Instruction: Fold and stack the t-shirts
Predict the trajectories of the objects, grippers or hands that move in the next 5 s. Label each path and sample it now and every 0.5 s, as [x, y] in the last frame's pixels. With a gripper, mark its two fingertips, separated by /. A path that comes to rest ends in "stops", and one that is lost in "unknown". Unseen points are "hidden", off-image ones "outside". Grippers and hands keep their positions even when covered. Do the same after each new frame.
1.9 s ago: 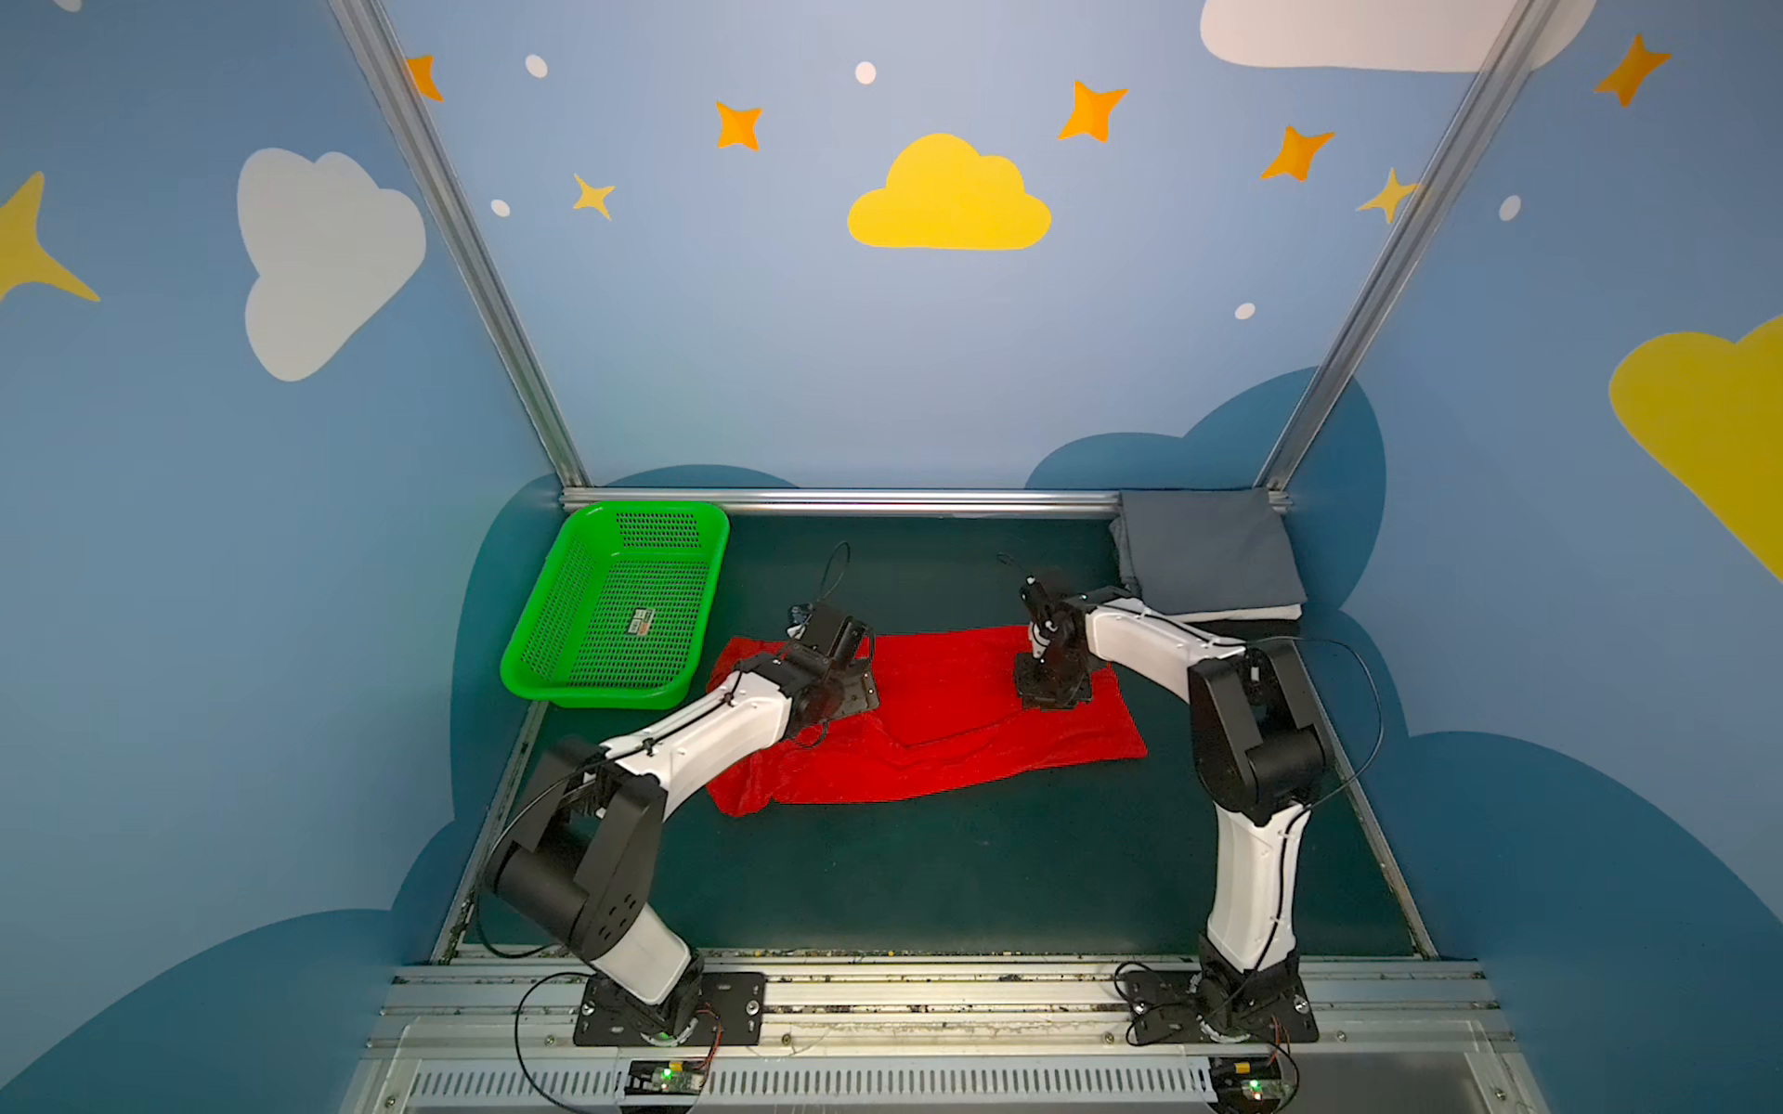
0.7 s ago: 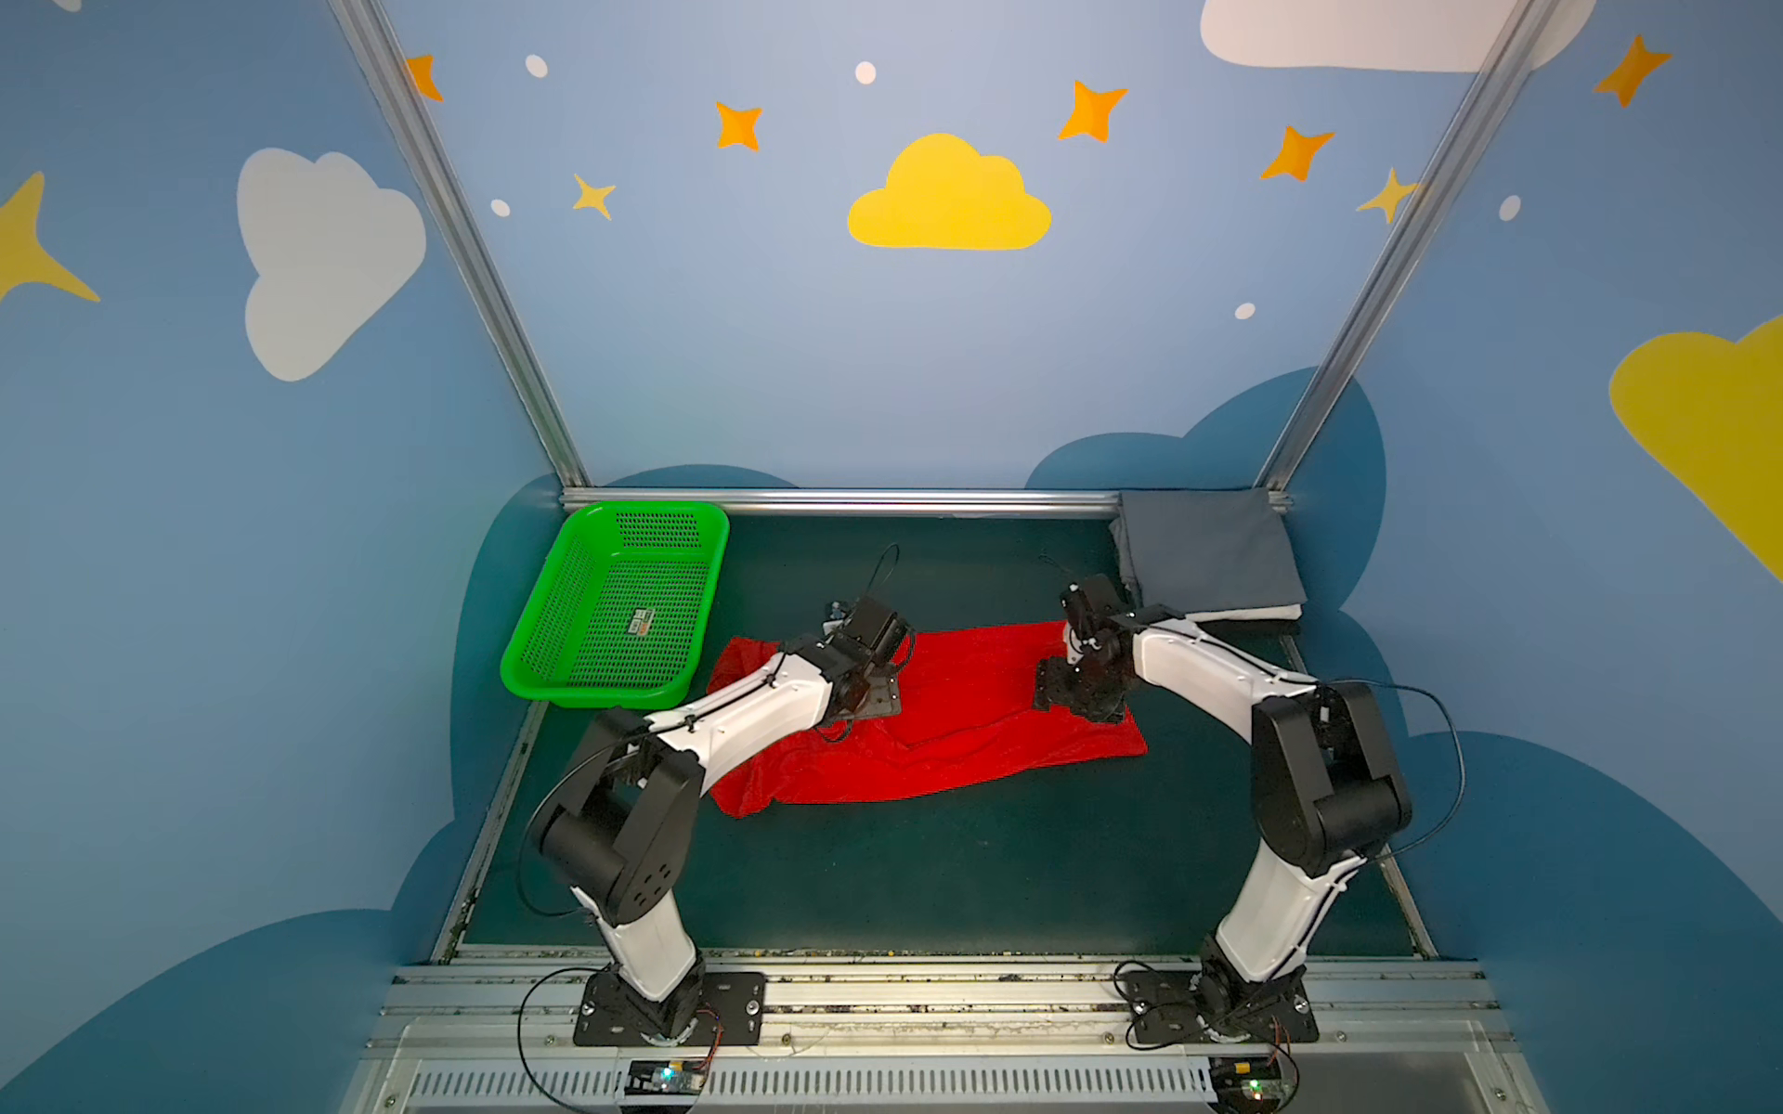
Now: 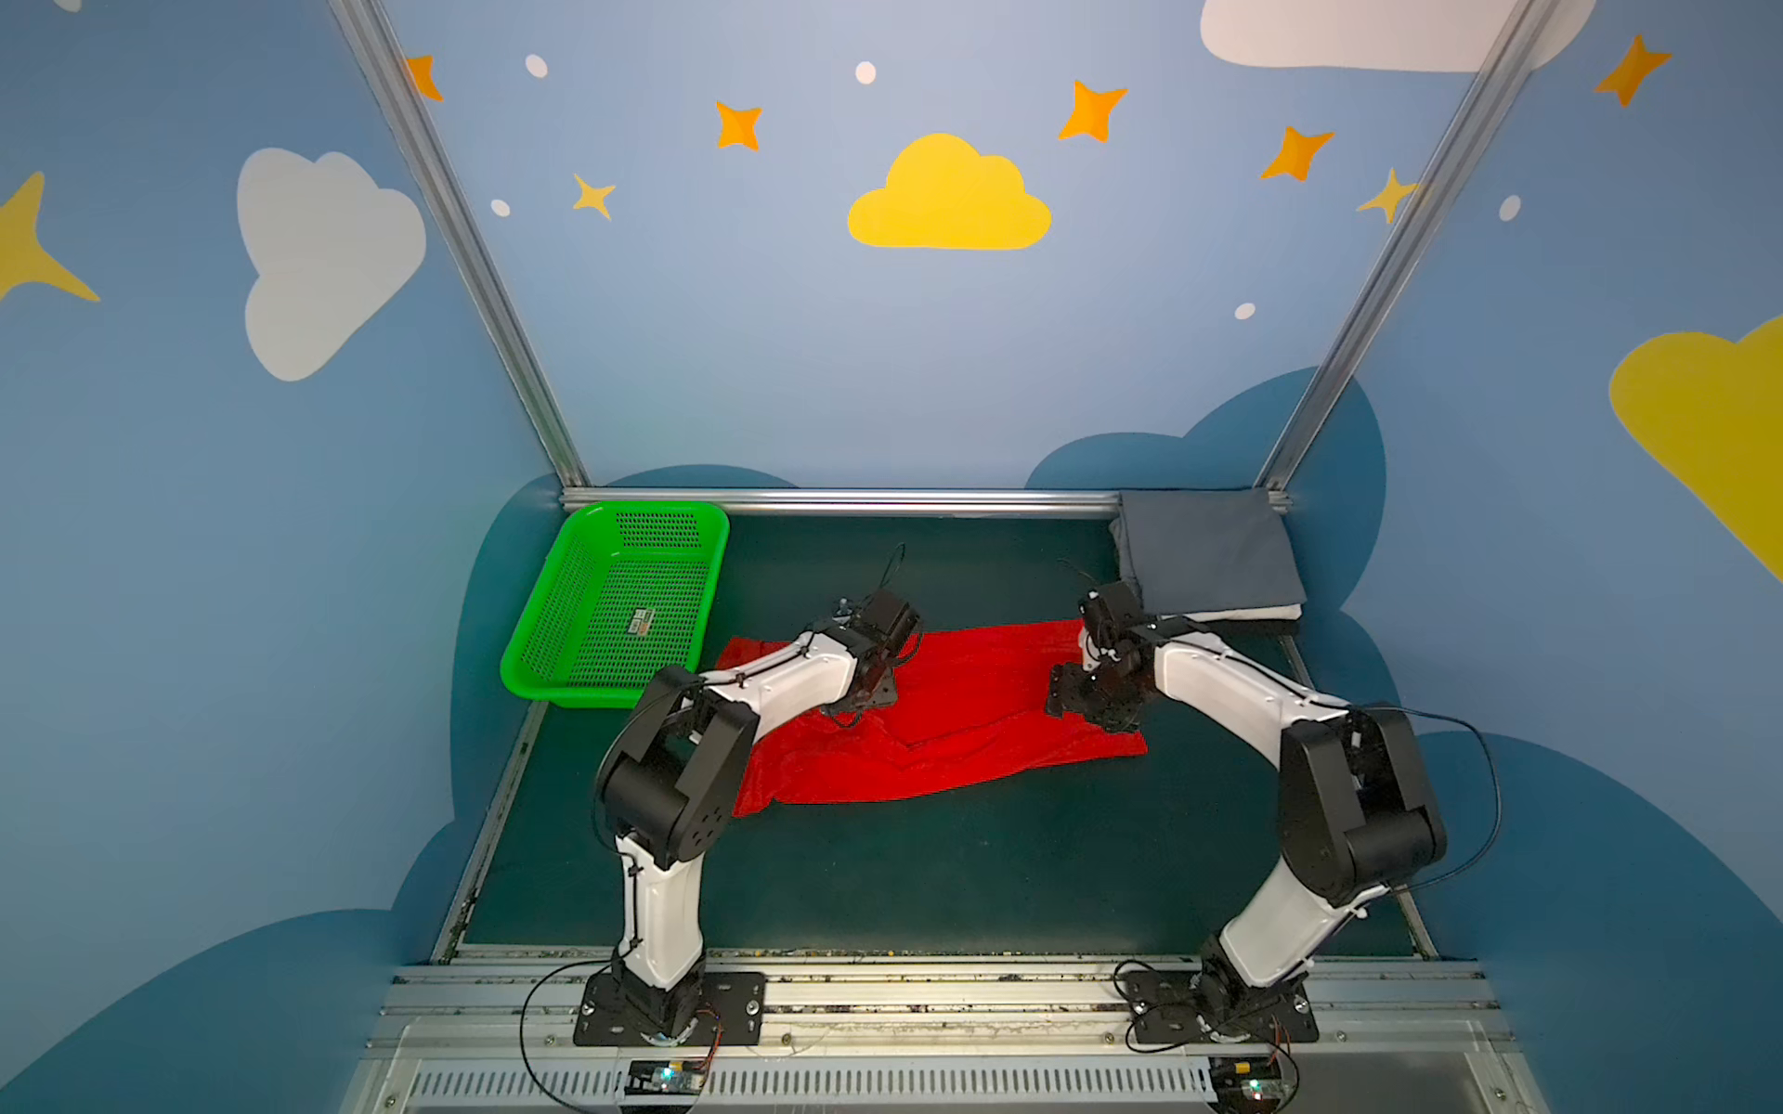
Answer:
left gripper: [894, 680]/[897, 705] [905, 666]/[908, 691] [914, 647]/[917, 672] [891, 644]/[892, 669] [826, 687]/[833, 712] [792, 724]/[798, 749] [782, 748]/[779, 773] [772, 772]/[761, 797] [767, 782]/[755, 807] stops

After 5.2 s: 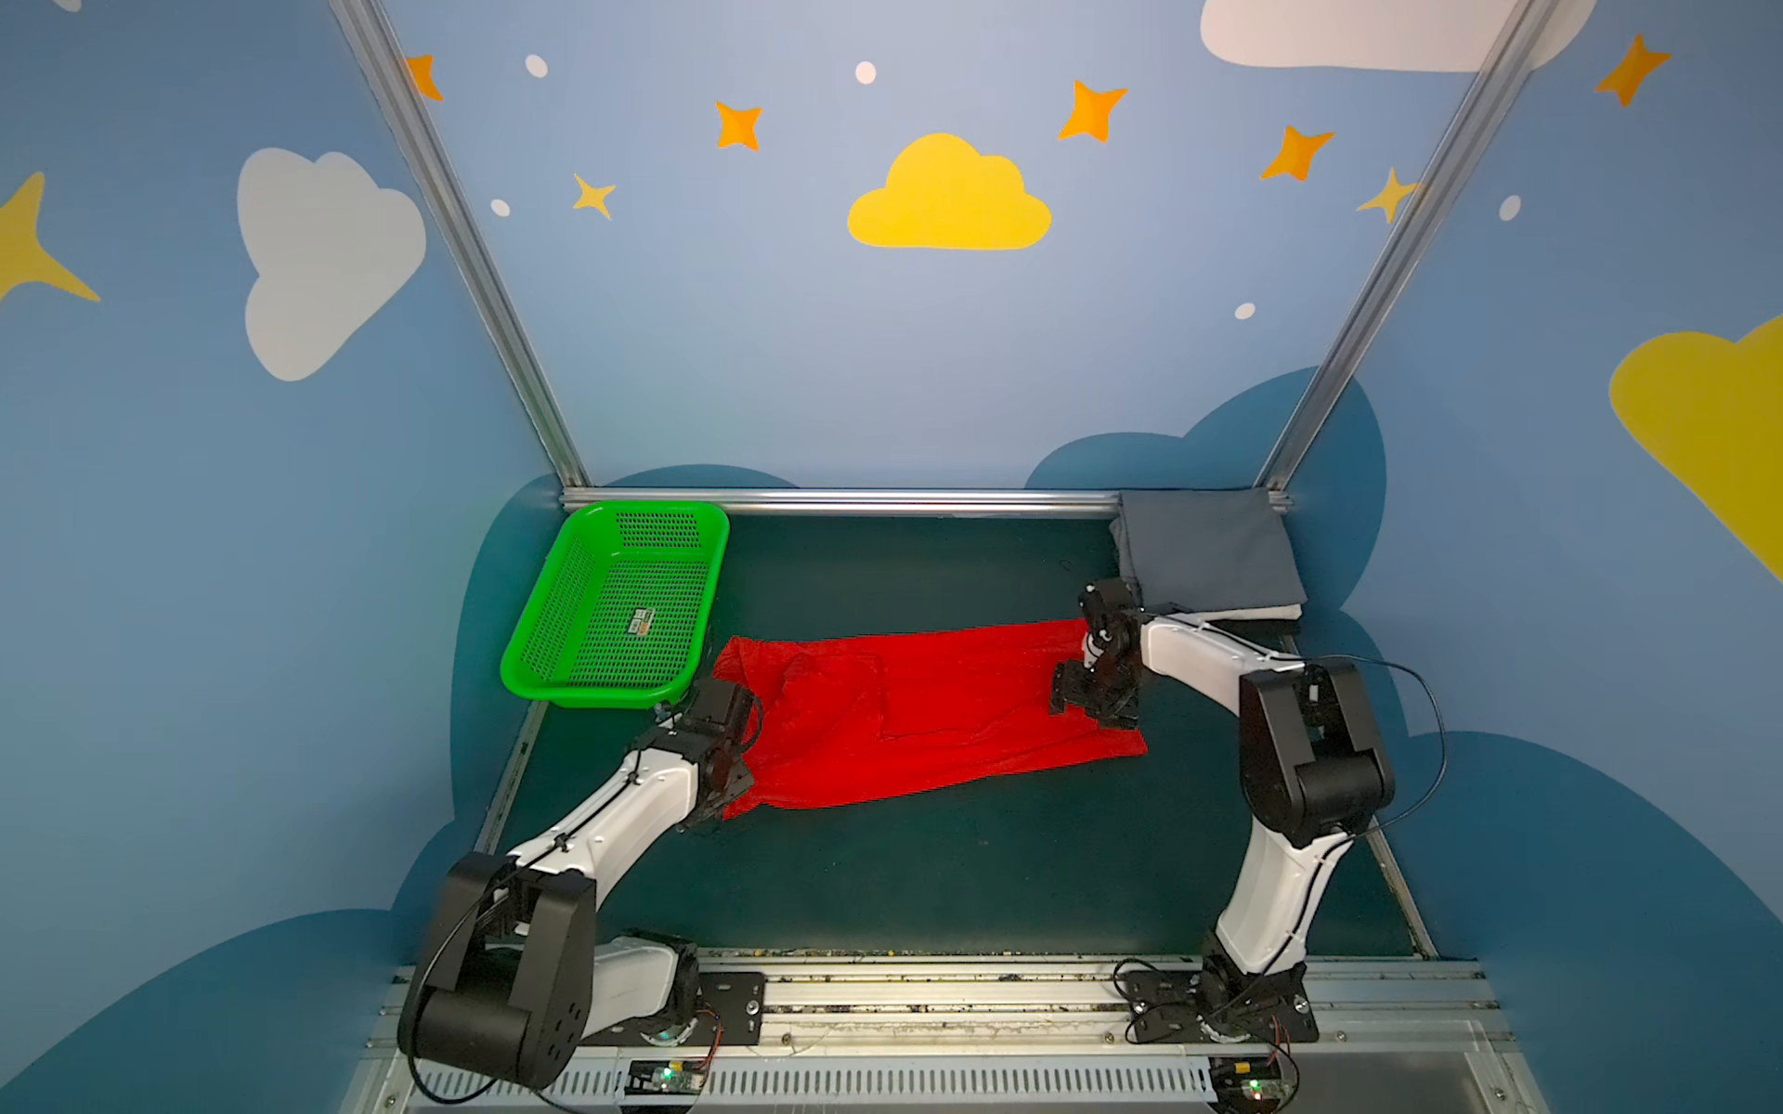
red t-shirt: [922, 713] [921, 715] [919, 716] [919, 716] [925, 691] [937, 663] [937, 662] [934, 679] [938, 693] stops
left gripper: [752, 774]/[744, 799] [776, 715]/[778, 740] [802, 666]/[811, 691] [813, 654]/[822, 680] [839, 627]/[844, 649] [865, 578]/[868, 600] [874, 558]/[876, 580] [883, 551]/[886, 573] [902, 542]/[906, 566] [914, 530]/[919, 557] [906, 555]/[909, 579]
right gripper: [1056, 674]/[1053, 707] [1056, 676]/[1051, 711] [1056, 677]/[1048, 713] [1053, 668]/[1048, 705] [1056, 657]/[1050, 693] [1044, 674]/[1042, 711] [1034, 699]/[1035, 736] [1003, 729]/[1009, 768] [988, 734]/[995, 776] [1007, 690]/[1010, 731] [1002, 677]/[1003, 714]

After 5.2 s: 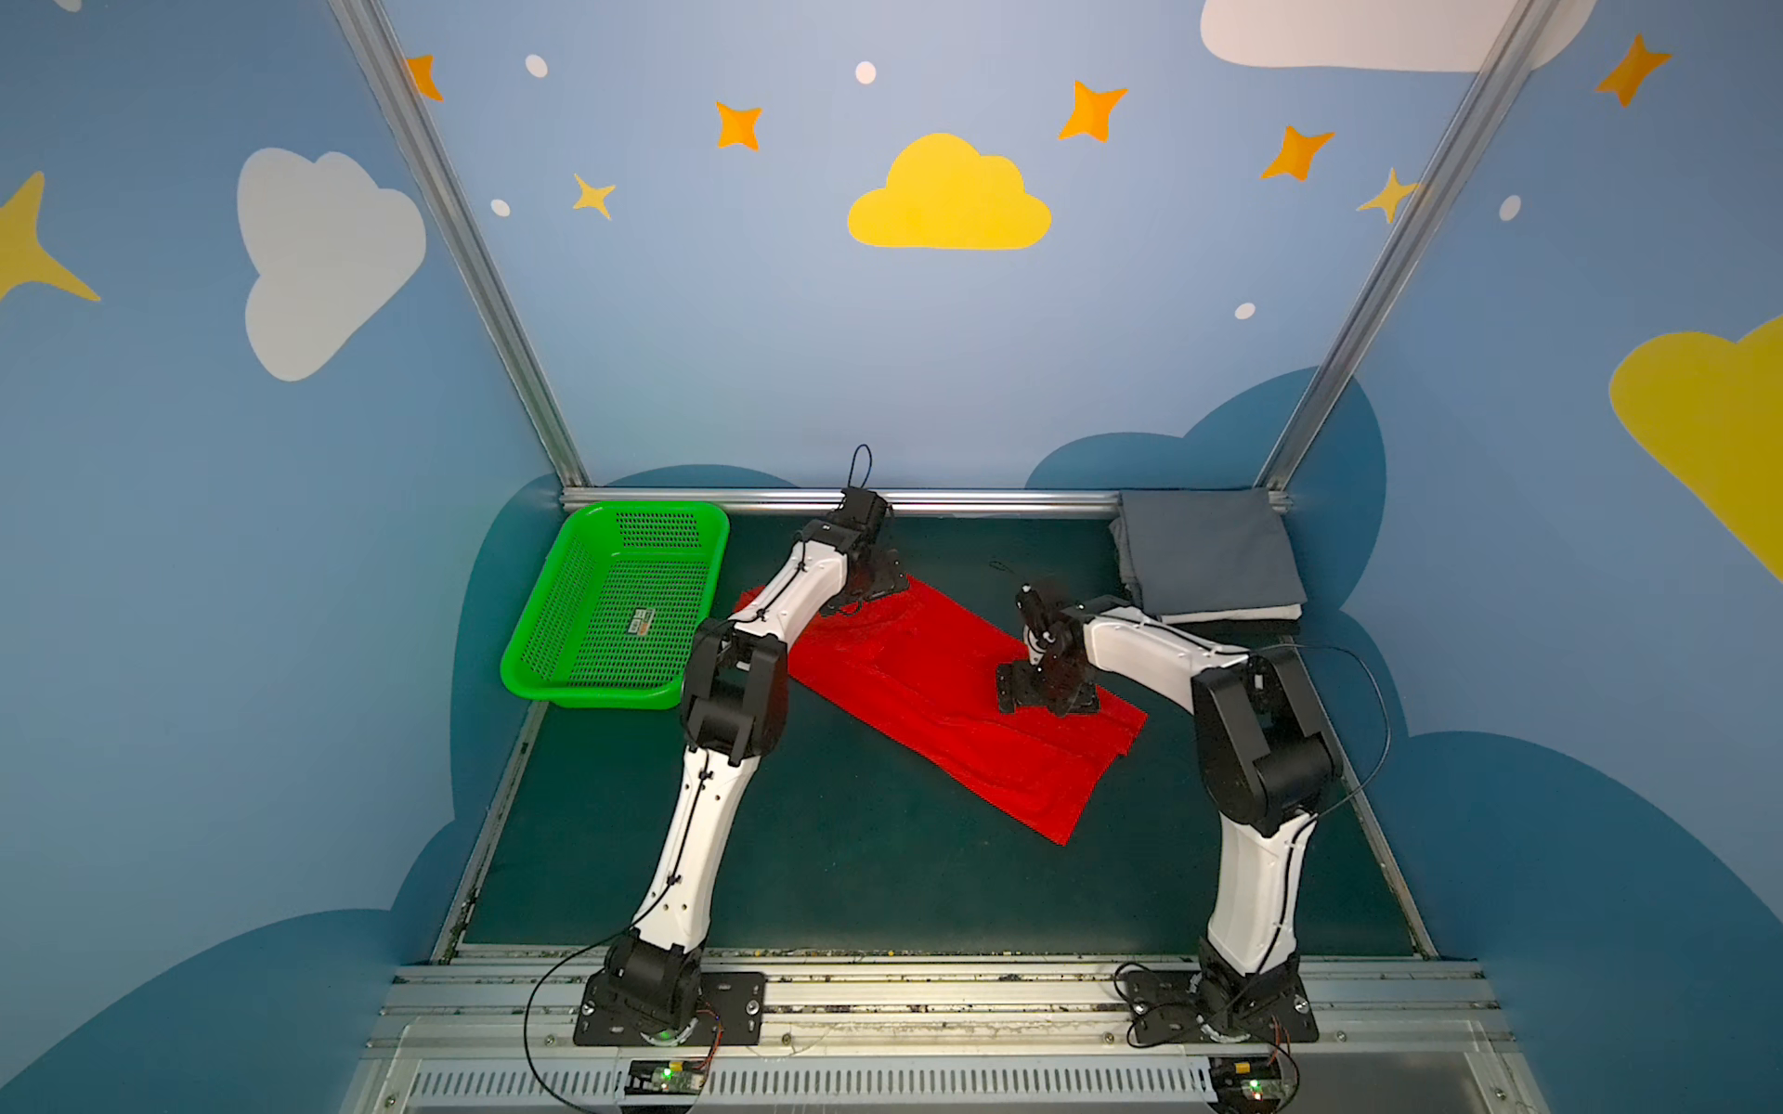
red t-shirt: [944, 699] [953, 705] [972, 707] stops
left gripper: [903, 565]/[905, 588] [936, 560]/[942, 582] [991, 554]/[998, 576] [1009, 553]/[1017, 575] [1002, 539]/[1009, 566] [992, 510]/[997, 546] [952, 692]/[952, 730] [941, 820]/[935, 857] [967, 858]/[956, 888] [966, 870]/[955, 887] [948, 878]/[937, 891]
right gripper: [1000, 671]/[1000, 707] [997, 707]/[997, 746] [984, 729]/[980, 769] [978, 743]/[972, 786] [1008, 751]/[1001, 796] [1064, 763]/[1050, 808] [1073, 791]/[1061, 825] [1080, 812]/[1070, 837] [1085, 824]/[1077, 842] stops

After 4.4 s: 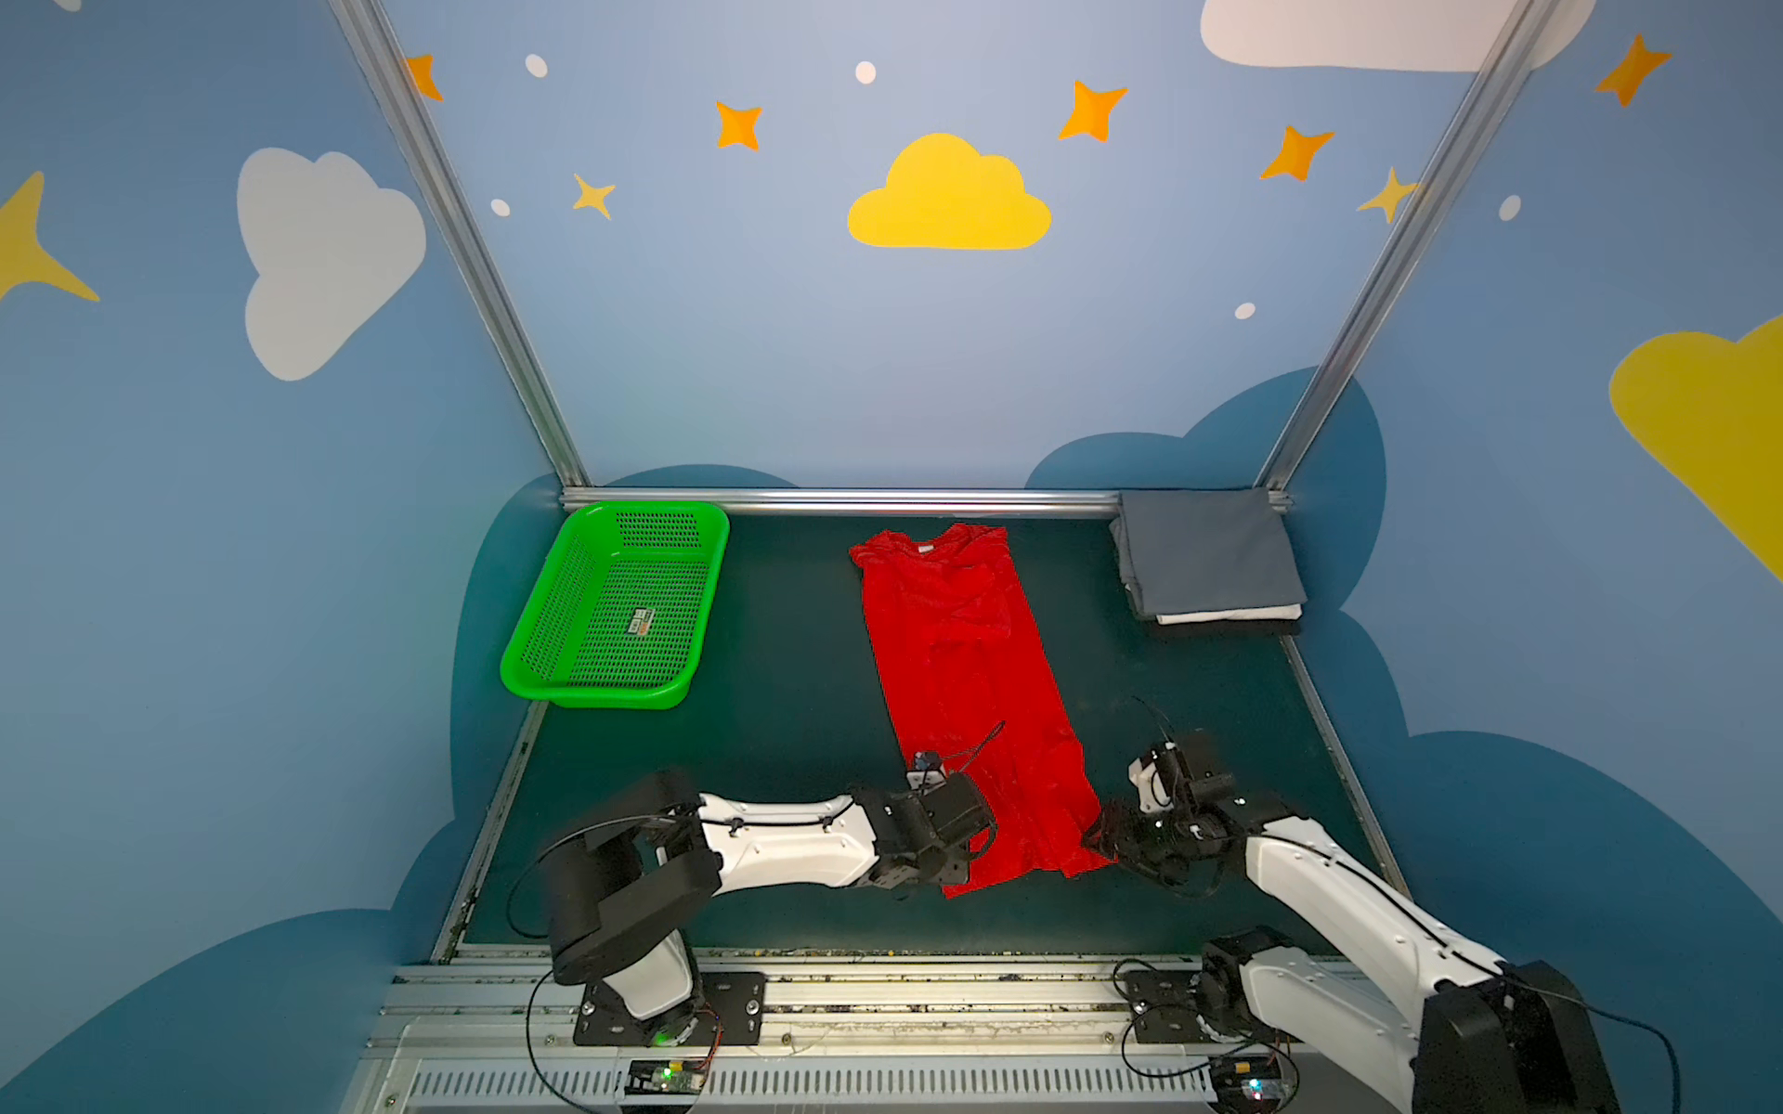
red t-shirt: [978, 716] [972, 717] [966, 718] [963, 719] [961, 717] [960, 709] [958, 691] [956, 662] [955, 652] [952, 642] [950, 638]
left gripper: [969, 869]/[958, 886] [952, 876]/[940, 890] [934, 883]/[923, 895] [921, 885]/[910, 896] [918, 878]/[907, 890] [914, 858]/[904, 868] [908, 820]/[899, 828] [900, 757]/[891, 765] [896, 705]/[891, 713] [893, 667]/[888, 675] [884, 641]/[884, 652]
right gripper: [1089, 833]/[1084, 844] [1088, 836]/[1084, 846] [1087, 840]/[1084, 849] [1083, 838]/[1080, 849] [1081, 837]/[1078, 848] [1078, 817]/[1075, 828] [1069, 770]/[1066, 781] [1055, 700]/[1052, 711] [1039, 639]/[1039, 650] [1026, 612]/[1026, 620] [1022, 606]/[1019, 617]

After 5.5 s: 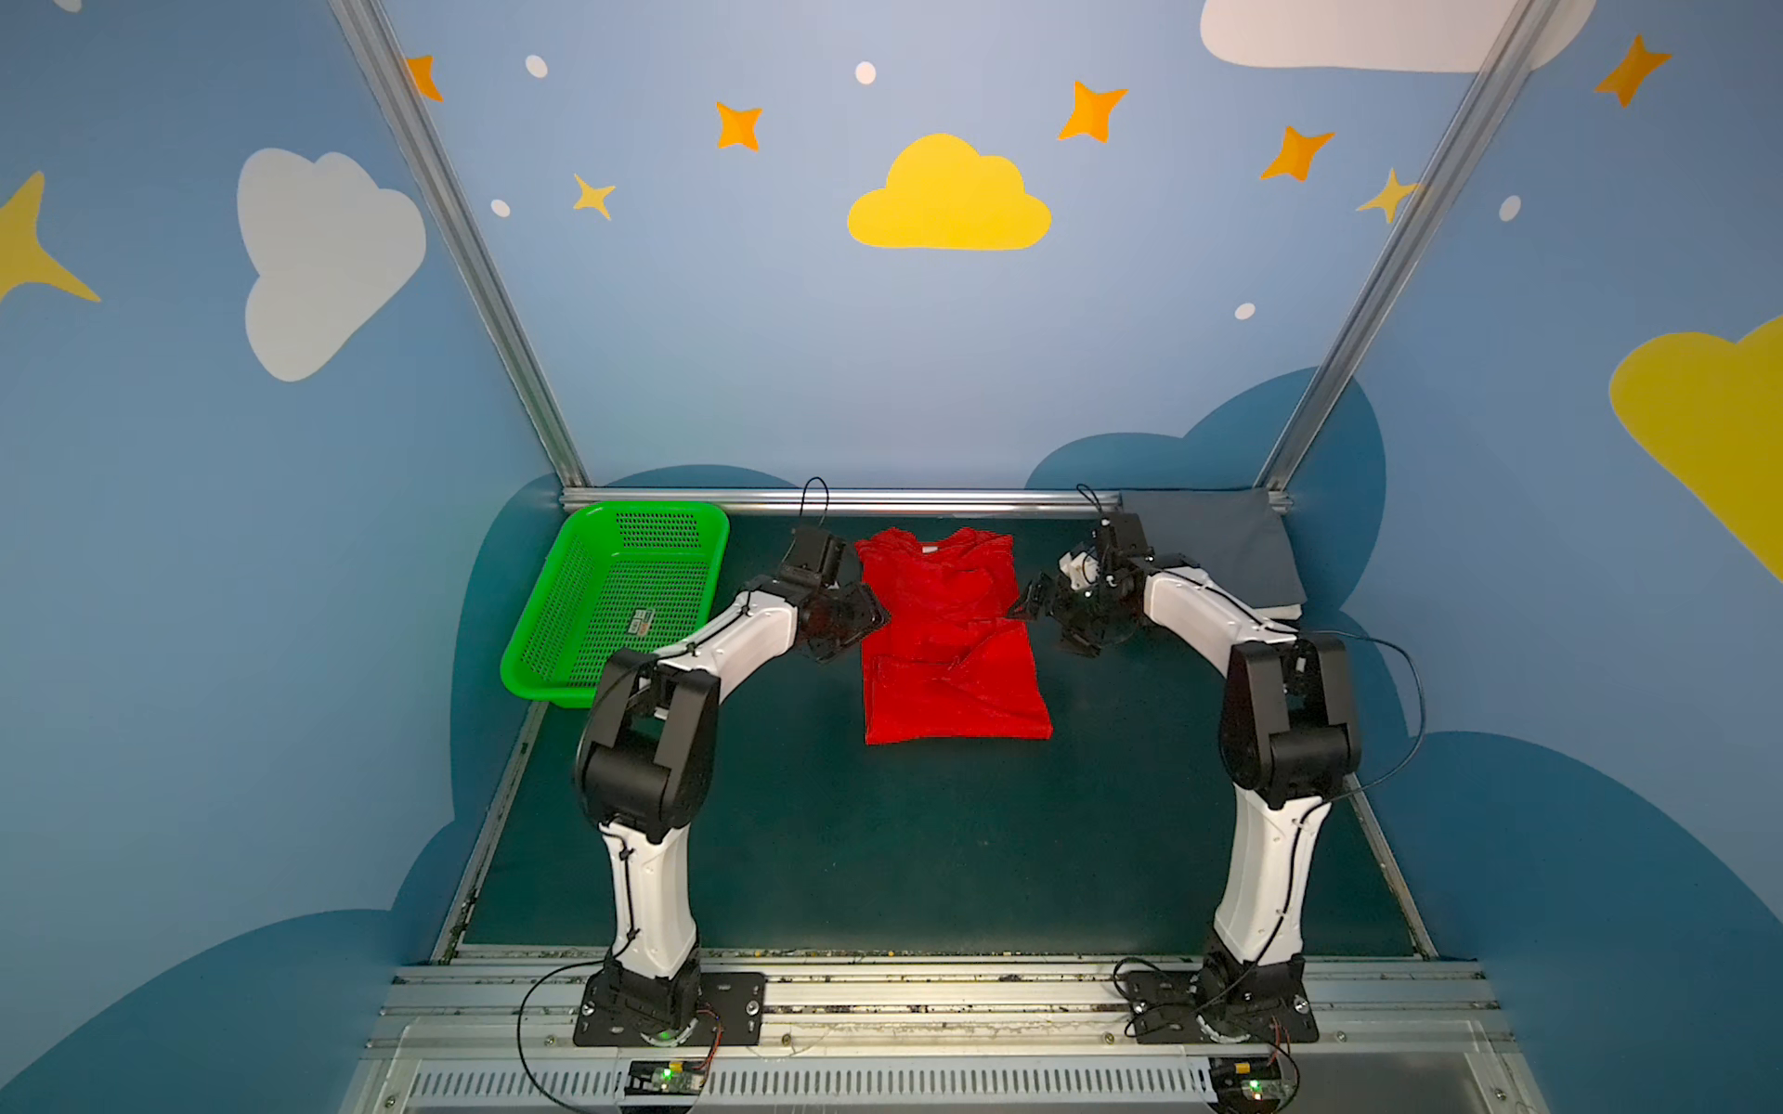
left gripper: [875, 599]/[886, 627] [953, 657]/[956, 682] [963, 660]/[961, 687] [972, 660]/[966, 688] [959, 624]/[953, 649] [927, 596]/[926, 624] [898, 635]/[902, 667] [865, 700]/[871, 727] [872, 710]/[876, 734] [884, 710]/[884, 730] [886, 719]/[886, 730]
right gripper: [1031, 585]/[1014, 613] [1056, 638]/[1039, 666] [1053, 659]/[1032, 687] [1050, 680]/[1025, 707] [1050, 680]/[1022, 707] [1050, 680]/[1022, 707] [1042, 688]/[1028, 714] [1025, 705]/[1050, 733] stops

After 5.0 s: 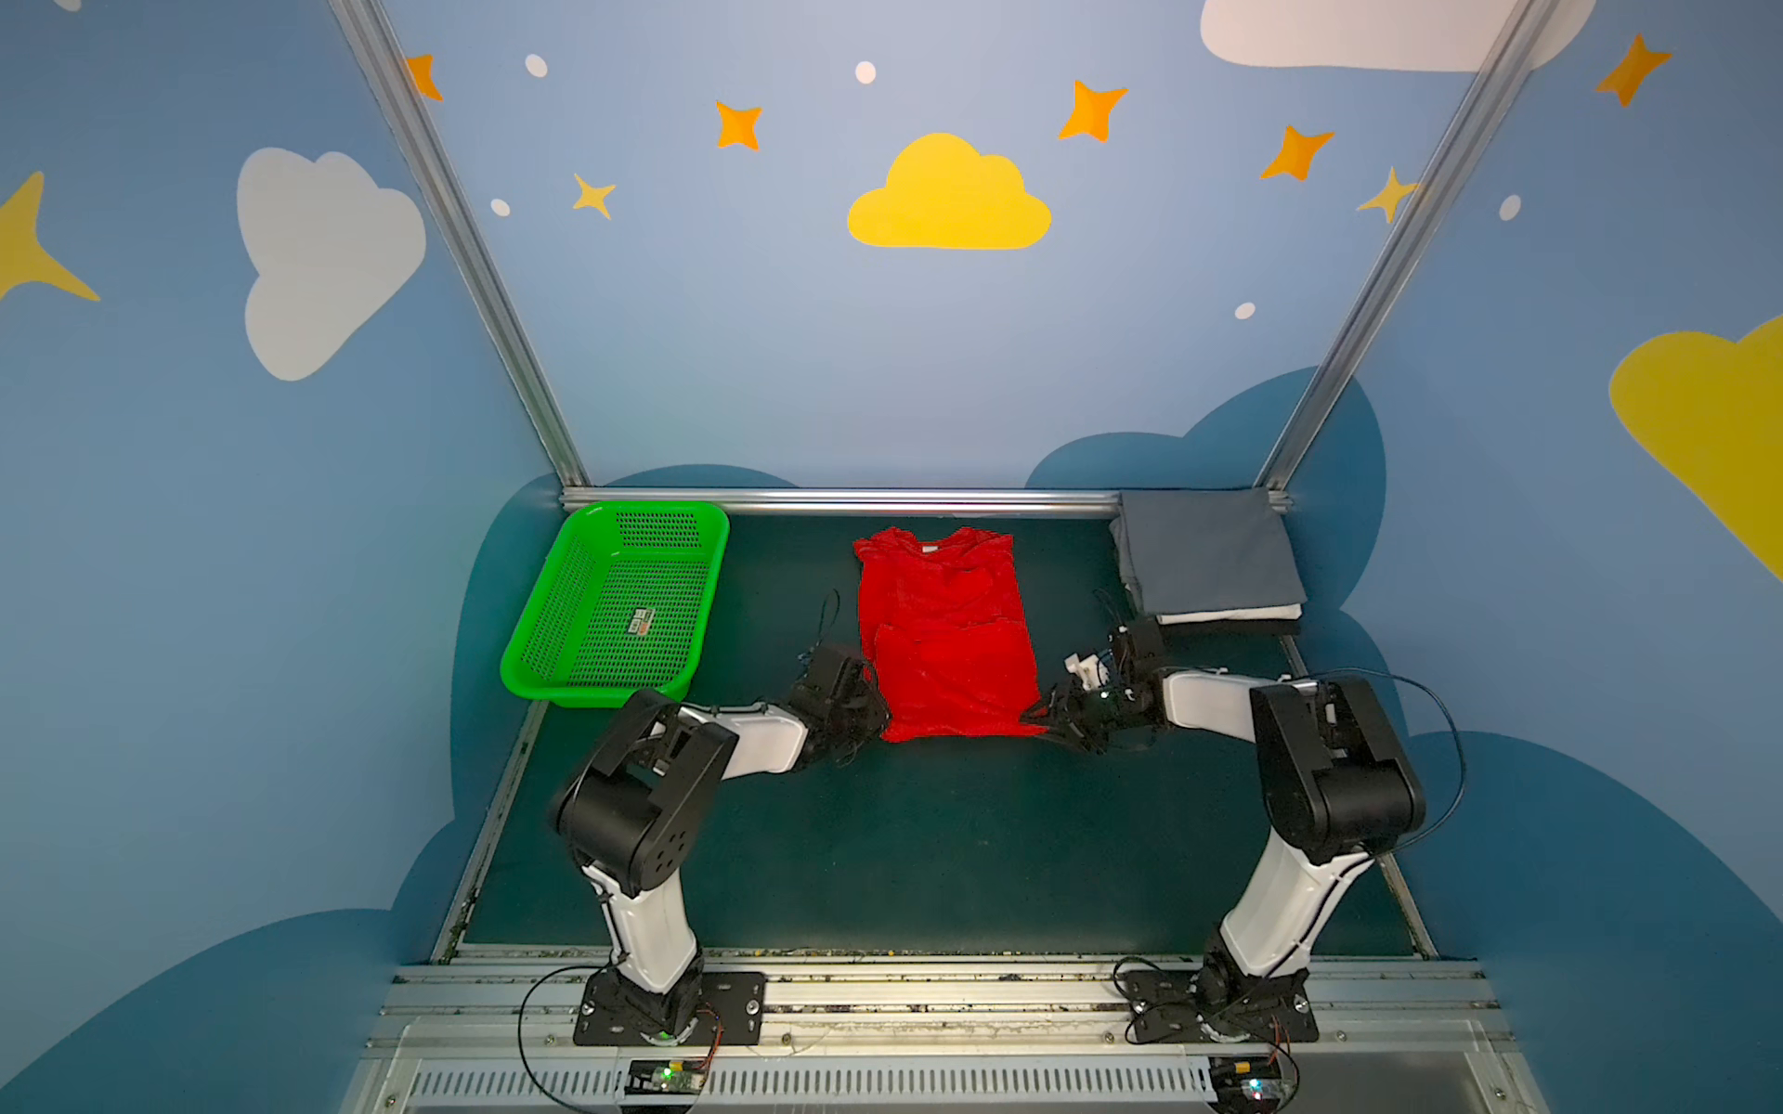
red t-shirt: [950, 638] [950, 638] [942, 652] [953, 685] [949, 718] [940, 715] [932, 700] [929, 693] stops
left gripper: [886, 719]/[886, 730] [886, 721]/[886, 732] [891, 730]/[891, 741] [886, 766]/[886, 777] [871, 788]/[874, 799] [865, 763]/[868, 774] [860, 727]/[863, 739] [862, 684]/[864, 695] [875, 652]/[875, 663] [875, 626]/[878, 639] [864, 565]/[878, 590]
right gripper: [1022, 716]/[1042, 732] [1034, 724]/[1039, 732] [1042, 721]/[1045, 730] [1036, 755]/[1042, 763] [1041, 769]/[1047, 777] [1032, 736]/[1037, 745] [1019, 694]/[1024, 702] [1008, 658]/[1014, 667] [1007, 641]/[1013, 649] [1007, 629]/[1019, 637] [1022, 618]/[1059, 621]

